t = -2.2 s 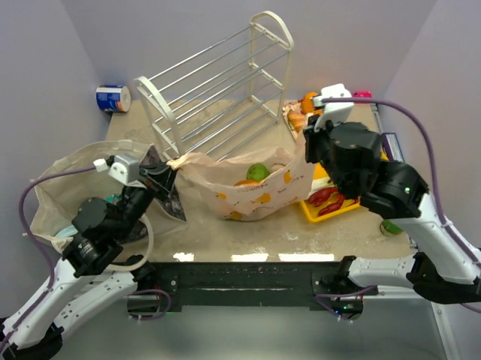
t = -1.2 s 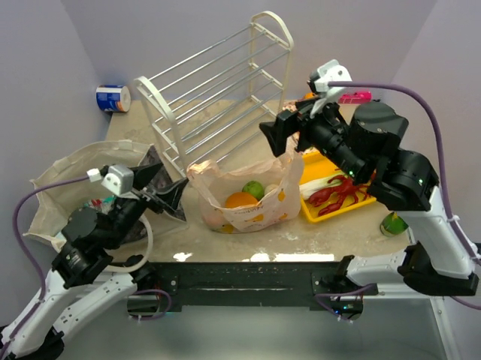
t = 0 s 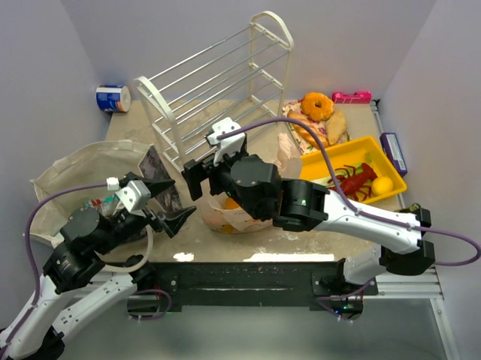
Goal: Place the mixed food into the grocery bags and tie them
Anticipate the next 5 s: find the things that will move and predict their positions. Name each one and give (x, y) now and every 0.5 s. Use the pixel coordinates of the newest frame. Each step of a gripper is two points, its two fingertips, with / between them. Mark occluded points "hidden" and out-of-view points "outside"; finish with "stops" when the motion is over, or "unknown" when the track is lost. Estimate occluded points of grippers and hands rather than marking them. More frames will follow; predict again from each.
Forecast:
banana-print plastic bag: (247, 193) (247, 193) (248, 193) (252, 194) (253, 196) (253, 197) (254, 196) (250, 195) (249, 196) (249, 201) (249, 206)
robot's left gripper: (175, 181)/(196, 205) (176, 179)/(197, 205) (195, 173)/(215, 198) (221, 161)/(237, 189) (225, 154)/(237, 184) (243, 178)/(243, 199) (243, 188)/(243, 188) (226, 171)/(226, 171) (224, 174)/(224, 174) (219, 169)/(219, 169) (216, 163)/(216, 163)
robot's right gripper: (183, 170)/(215, 150) (187, 167)/(213, 155) (209, 152)/(210, 151) (219, 155)/(219, 154) (217, 164)/(217, 164) (219, 161)/(219, 161) (220, 163)/(225, 154) (258, 142)/(277, 114) (266, 155)/(287, 129) (276, 135)/(276, 135) (280, 149)/(280, 149)

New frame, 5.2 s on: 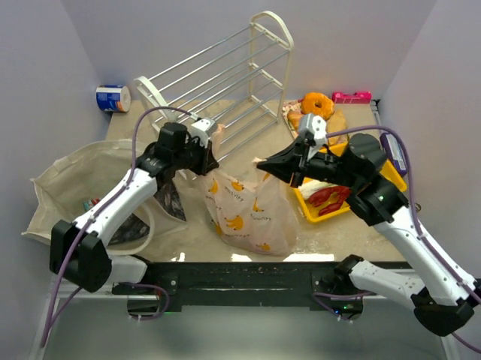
robot's left gripper: (218, 165)/(218, 165) (223, 174)/(223, 174) (224, 175)/(224, 175) (225, 175)/(225, 175) (225, 176)/(225, 176) (226, 176)/(226, 176) (229, 178)/(229, 178) (235, 188)/(235, 188) (235, 189)/(235, 189) (227, 177)/(234, 200) (229, 181)/(235, 205)
robot's right gripper: (258, 163)/(258, 163) (225, 194)/(228, 173) (258, 179)/(271, 145) (259, 207)/(267, 175) (267, 220)/(271, 186) (255, 215)/(260, 185) (244, 209)/(249, 180) (241, 208)/(246, 179) (243, 195)/(243, 195) (243, 193)/(243, 193) (238, 187)/(238, 187)

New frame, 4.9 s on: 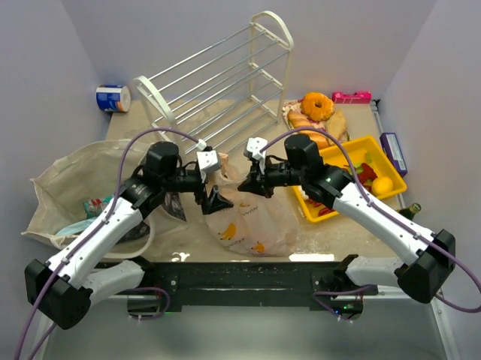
robot's left gripper: (227, 179)/(233, 204) (232, 182)/(236, 206) (236, 193)/(237, 199) (238, 198)/(238, 198) (240, 200)/(240, 200) (241, 201)/(241, 201) (239, 194)/(239, 203) (230, 181)/(234, 208) (228, 166)/(234, 197) (233, 172)/(234, 175) (232, 173)/(232, 173)
robot's right gripper: (239, 187)/(239, 187) (239, 190)/(239, 190) (239, 190)/(239, 190) (241, 195)/(248, 171) (234, 175)/(244, 154) (224, 170)/(226, 166) (238, 167)/(238, 167) (242, 169)/(242, 169) (243, 170)/(243, 170) (247, 170)/(247, 170) (255, 166)/(255, 166)

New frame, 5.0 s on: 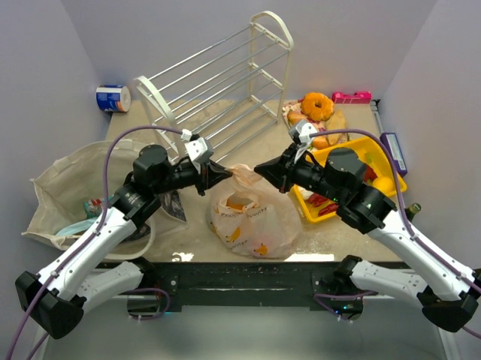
banana-print plastic bag: (253, 214) (253, 215) (253, 215) (253, 215) (253, 215) (251, 216) (249, 215) (245, 212) (241, 208) (236, 204) (236, 202)
robot's left gripper: (231, 172)/(231, 172) (229, 169)/(229, 169) (225, 168)/(231, 177) (227, 159)/(239, 179) (235, 172)/(240, 181) (231, 184)/(231, 184) (224, 181)/(224, 181) (224, 177)/(224, 177) (217, 173)/(217, 173) (203, 169)/(203, 169) (214, 176)/(214, 176)
robot's right gripper: (255, 167)/(255, 167) (236, 200)/(236, 200) (238, 200)/(238, 200) (237, 199)/(237, 199) (237, 199)/(237, 199) (240, 204)/(253, 189) (242, 207)/(257, 193) (244, 202)/(259, 180) (236, 182)/(237, 182) (228, 165)/(228, 165) (254, 185)/(272, 171)

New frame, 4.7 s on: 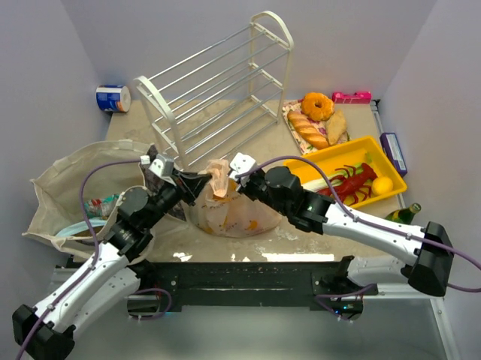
robot's left gripper: (209, 173)/(209, 173) (212, 175)/(212, 175) (213, 175)/(213, 175) (214, 176)/(214, 176) (214, 179)/(214, 179) (217, 181)/(217, 181) (220, 181)/(224, 185) (226, 182)/(226, 182) (217, 183)/(217, 183) stops
robot's right gripper: (236, 172)/(236, 172) (250, 187)/(266, 175) (225, 194)/(233, 191) (223, 186)/(231, 183) (219, 196)/(219, 196) (219, 197)/(219, 197) (220, 196)/(220, 196) (223, 196)/(223, 196) (223, 195)/(237, 187) (224, 190)/(232, 196) (219, 186)/(224, 202)

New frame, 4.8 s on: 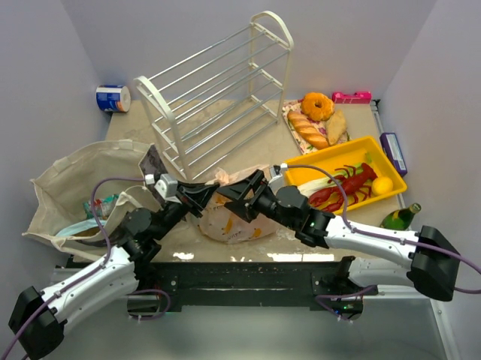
banana-print plastic bag: (238, 206) (237, 206) (237, 204) (237, 202) (244, 192) (248, 186) (248, 188) (247, 189) (248, 192) (249, 194) (252, 195)
robot's left gripper: (218, 182)/(218, 182) (218, 186)/(218, 186) (220, 191)/(220, 191) (220, 194)/(220, 194) (219, 187)/(230, 201) (207, 166)/(227, 178) (224, 185)/(235, 193) (220, 180)/(233, 191) (235, 186)/(236, 188) (238, 200)/(238, 200) (242, 211)/(242, 211)
robot's right gripper: (218, 190)/(225, 204) (220, 177)/(223, 194) (217, 174)/(219, 186) (225, 169)/(226, 174) (225, 168)/(225, 168) (234, 159)/(234, 159) (231, 170)/(231, 170) (234, 177)/(234, 177) (234, 178)/(234, 178) (236, 180)/(236, 180) (239, 176)/(239, 176)

